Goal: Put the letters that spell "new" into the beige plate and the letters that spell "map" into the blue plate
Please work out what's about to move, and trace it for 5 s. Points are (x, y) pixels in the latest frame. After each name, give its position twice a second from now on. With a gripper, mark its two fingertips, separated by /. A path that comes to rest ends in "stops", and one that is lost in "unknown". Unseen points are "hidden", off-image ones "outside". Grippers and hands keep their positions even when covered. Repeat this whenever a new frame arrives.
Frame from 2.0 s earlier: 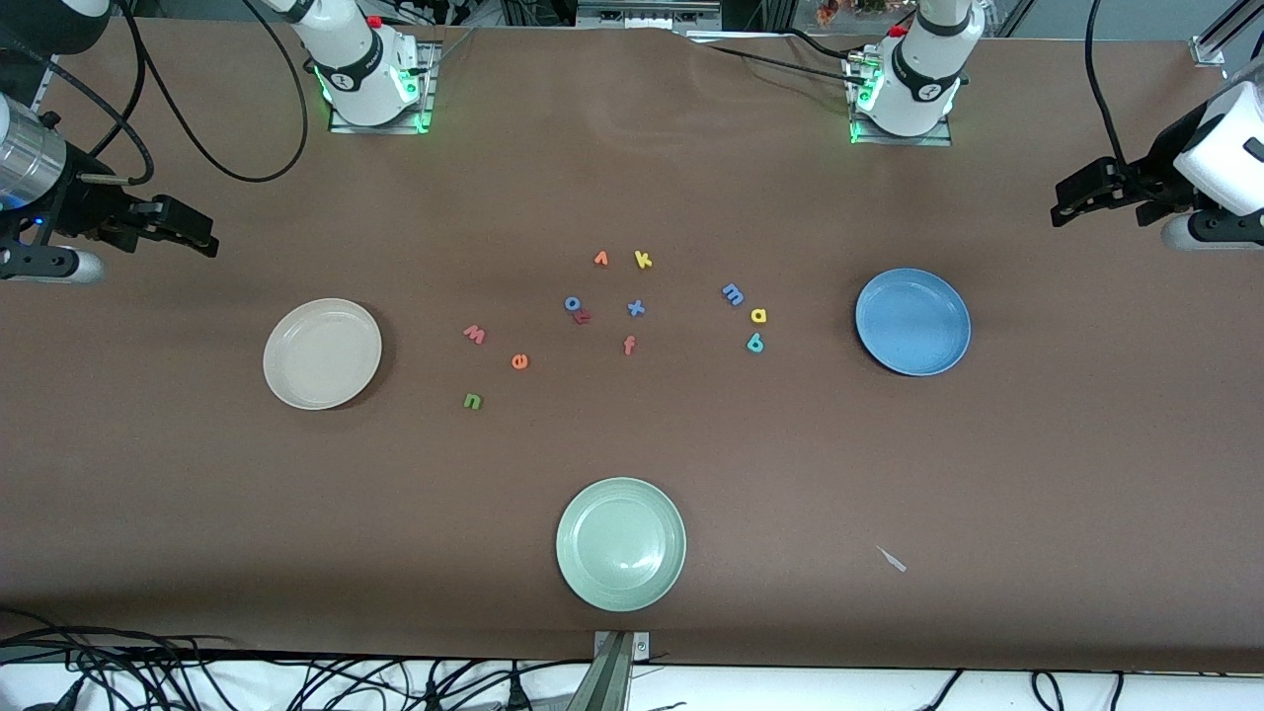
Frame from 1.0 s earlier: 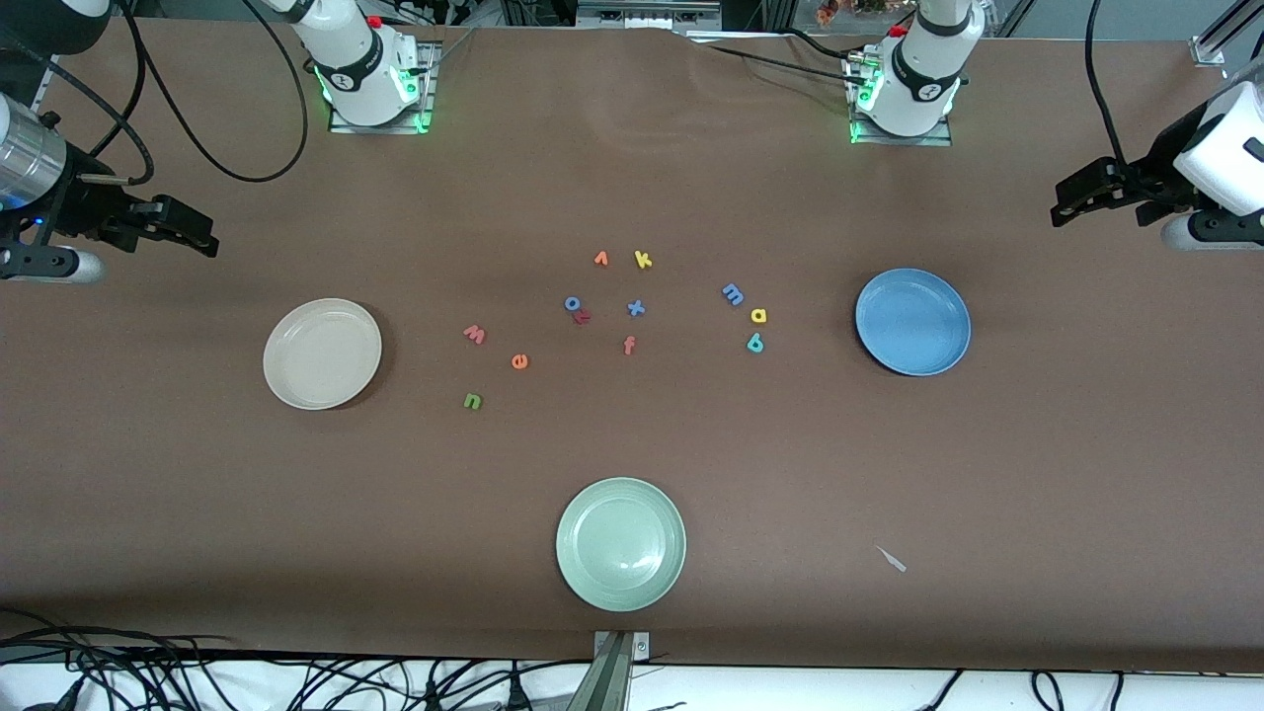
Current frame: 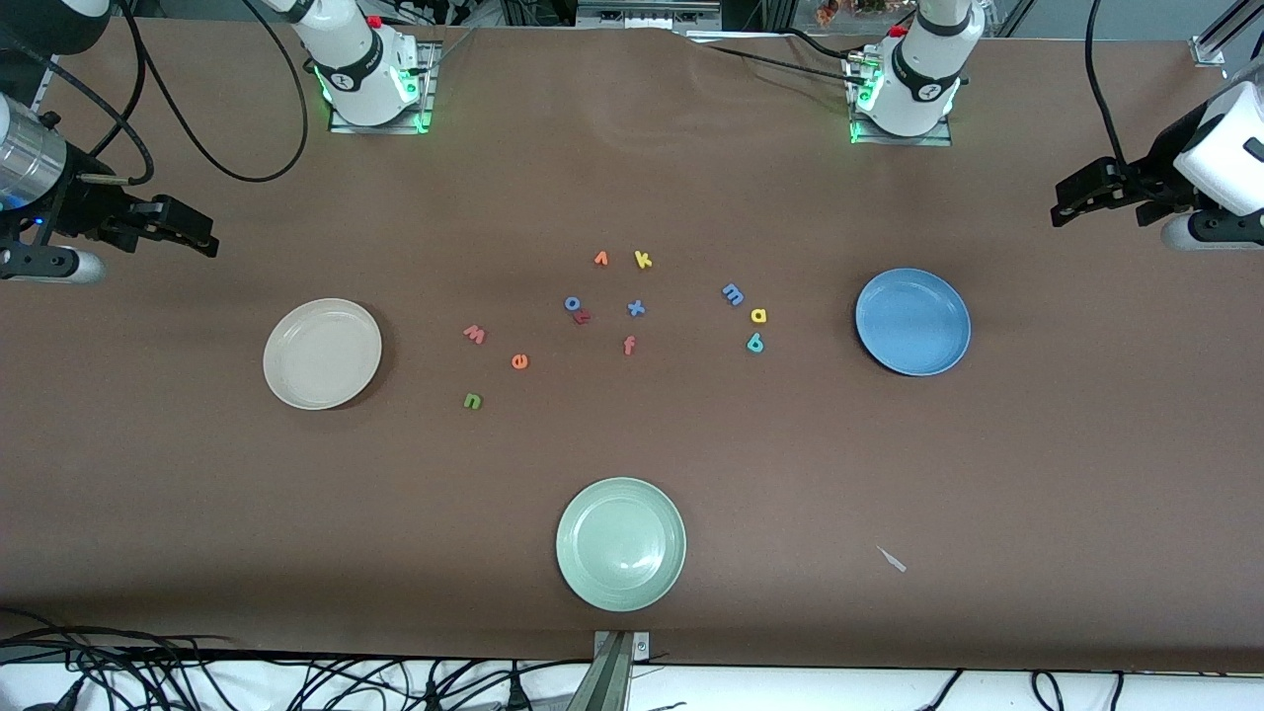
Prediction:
robot's left gripper: (1057, 216)/(1136, 216) (1057, 216)/(1136, 216) (1056, 214)/(1135, 213) (1056, 214)/(1135, 213) (1035, 209)/(1112, 211) (948, 255)/(1018, 263) (875, 293)/(934, 303) (786, 290)/(838, 301) (766, 304)/(815, 314) (740, 302)/(787, 309) (746, 308)/(778, 312)
robot's right gripper: (139, 246)/(212, 250) (142, 247)/(216, 250) (159, 253)/(232, 255) (232, 265)/(303, 260) (305, 294)/(373, 282) (353, 331)/(414, 312) (405, 351)/(455, 325) (438, 343)/(480, 311) (448, 353)/(486, 319) (455, 350)/(483, 323) (468, 343)/(485, 326)

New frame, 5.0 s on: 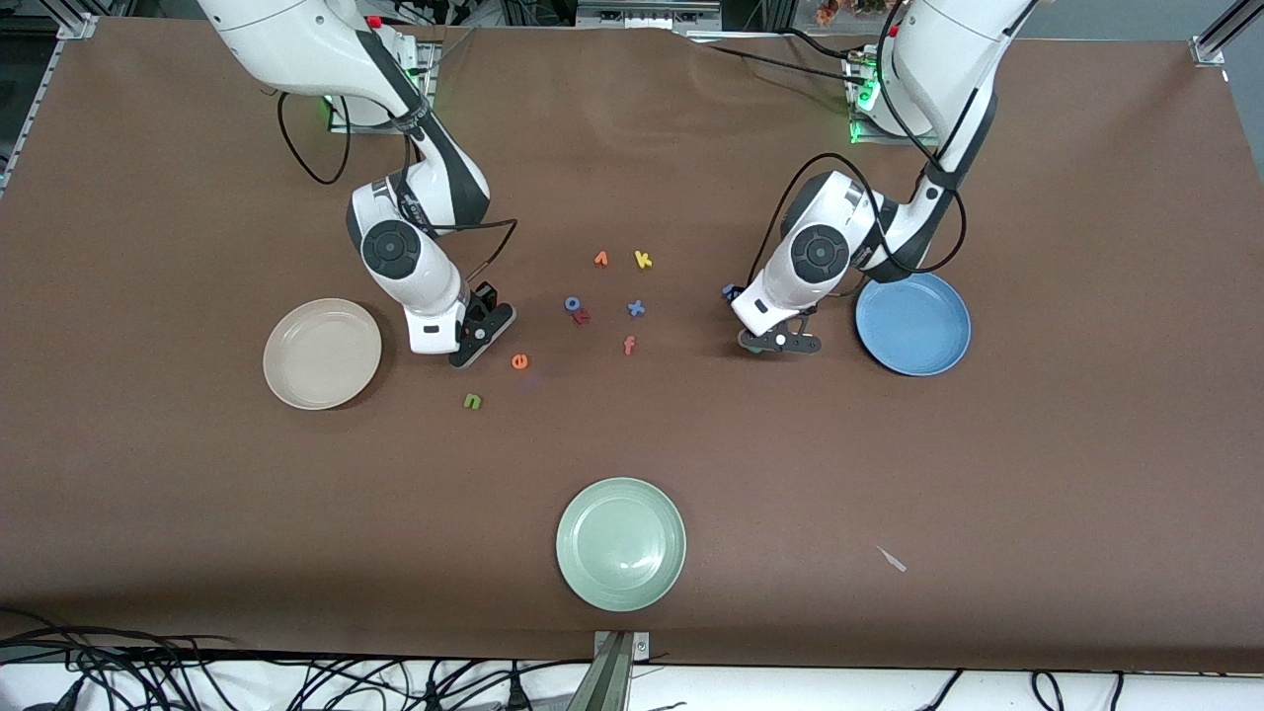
robot's left gripper: (746, 309)/(778, 312) (751, 311)/(767, 313) (772, 326)/(787, 327) (892, 321)/(908, 322) (898, 311)/(927, 314) (837, 322)/(871, 331) (725, 319)/(765, 331) (730, 338)/(769, 349) (734, 338)/(768, 348) (744, 344)/(759, 348) (806, 355)/(822, 359)
robot's right gripper: (468, 343)/(484, 326) (468, 342)/(483, 326) (470, 340)/(480, 330) (457, 340)/(468, 331) (384, 350)/(397, 342) (332, 356)/(346, 350) (324, 362)/(370, 349) (375, 365)/(427, 368) (447, 374)/(493, 393) (452, 381)/(495, 402) (452, 388)/(490, 407)

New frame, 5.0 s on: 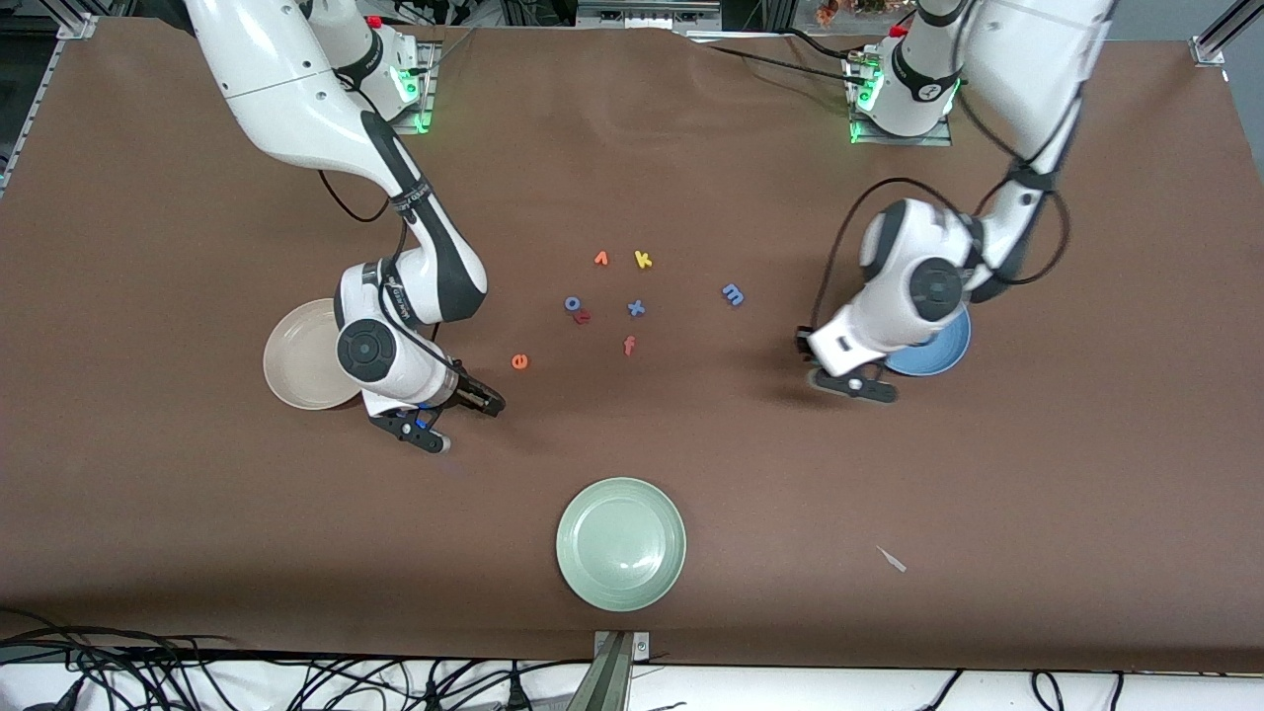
robot's left gripper: (811, 355)/(827, 359) (891, 324)/(907, 329) (863, 316)/(891, 326) (749, 294)/(782, 300) (717, 291)/(751, 303) (709, 284)/(749, 299) (709, 281)/(750, 299) (721, 290)/(741, 299) (770, 322)/(792, 329) (892, 311)/(916, 318) (938, 296)/(971, 308)
robot's right gripper: (452, 388)/(490, 407) (457, 392)/(486, 406) (458, 394)/(483, 405) (463, 398)/(477, 404) (463, 399)/(476, 404) (389, 377)/(405, 378) (331, 358)/(346, 355) (330, 351)/(378, 346) (411, 338)/(461, 348) (463, 339)/(513, 346) (491, 349)/(540, 353)

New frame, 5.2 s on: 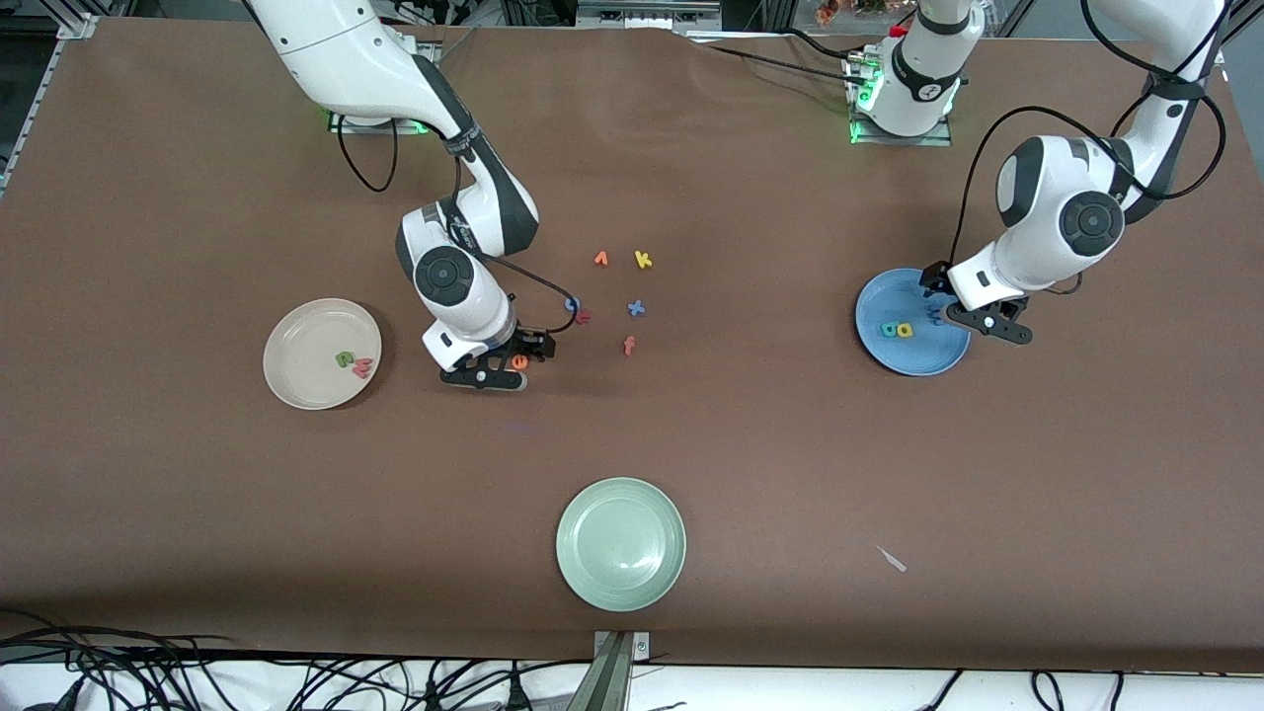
orange letter e: (519, 361) (519, 361) (519, 361) (519, 361) (519, 361) (519, 361) hidden hidden hidden (344, 383) (346, 383)
robot's left gripper: (931, 293)/(978, 310) (953, 292)/(1009, 310) (995, 241)/(1063, 257) (1068, 158)/(1151, 171) (1089, 185)/(1171, 199) (1090, 216)/(1172, 220) (1075, 235)/(1154, 237) (1075, 234)/(1154, 237) (1069, 223)/(1148, 227) stops
robot's right gripper: (492, 353)/(540, 357) (498, 356)/(536, 360) (500, 360)/(534, 363) (503, 362)/(530, 364) (508, 363)/(529, 365) (513, 364)/(528, 366) (476, 367)/(492, 367) (384, 362)/(400, 361) (335, 365)/(352, 364) (308, 367)/(345, 365) (321, 351)/(378, 347)

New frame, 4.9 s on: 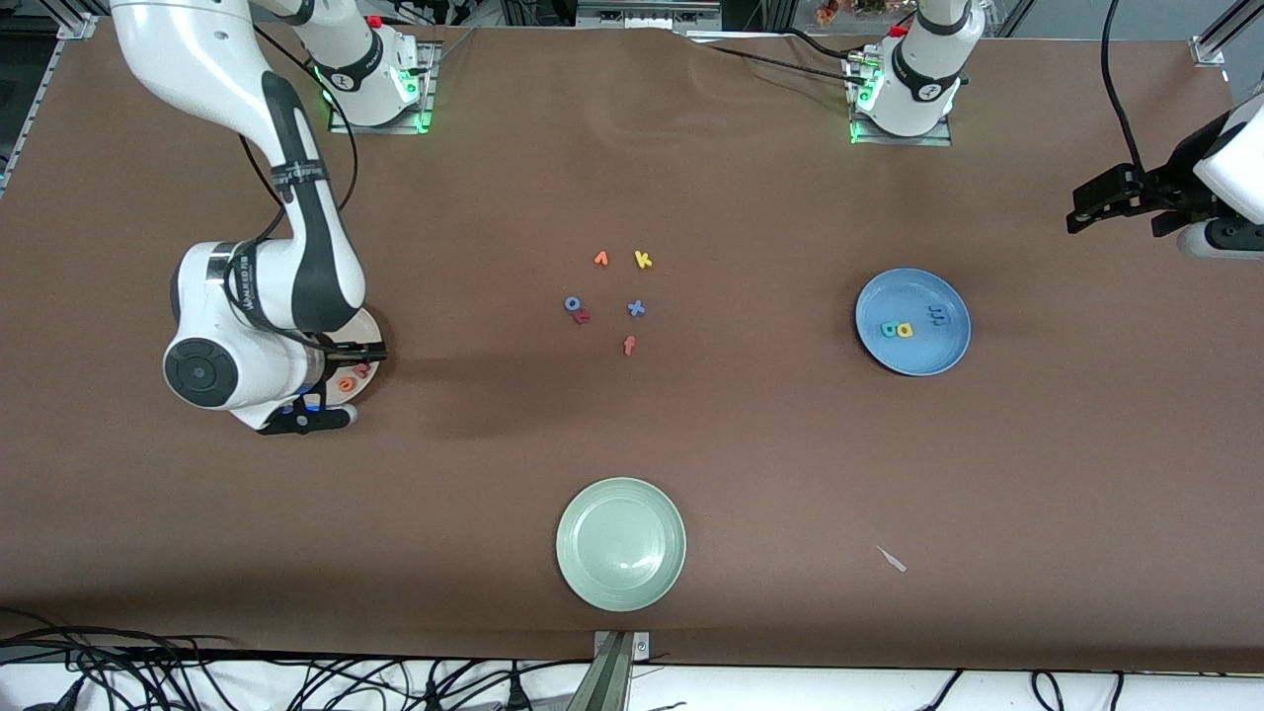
robot's right gripper: (318, 355)/(374, 350) (306, 332)/(368, 327) (269, 302)/(334, 297) (260, 296)/(326, 291) (263, 295)/(328, 290) (255, 294)/(321, 289) (216, 285)/(284, 279) (146, 271)/(220, 268) (128, 256)/(201, 256) stops

